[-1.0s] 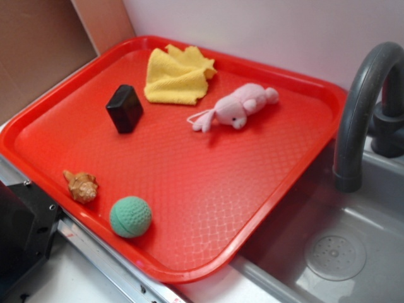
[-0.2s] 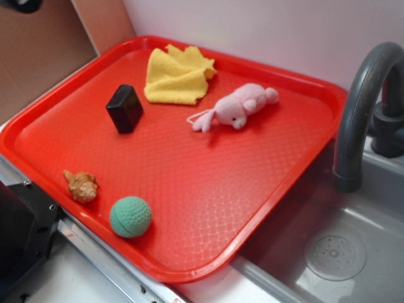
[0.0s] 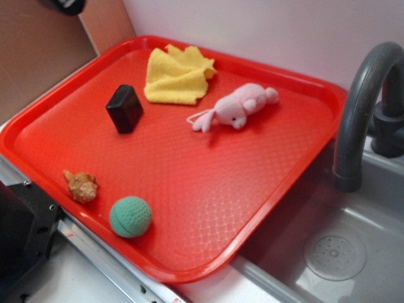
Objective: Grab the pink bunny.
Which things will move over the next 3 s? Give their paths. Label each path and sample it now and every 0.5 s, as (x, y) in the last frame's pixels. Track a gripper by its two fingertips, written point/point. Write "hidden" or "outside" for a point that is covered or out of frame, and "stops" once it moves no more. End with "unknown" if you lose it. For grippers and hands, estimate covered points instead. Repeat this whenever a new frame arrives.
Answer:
pink plush bunny: (237, 107) (237, 107) (237, 107) (237, 107) (237, 107) (232, 109) (192, 75)
black robot gripper: (30, 0)/(71, 12) (128, 14)/(170, 33) (177, 45)/(216, 65) (197, 75)/(232, 98) (217, 105)/(249, 131) (215, 110)/(245, 136) (175, 79)/(210, 98)

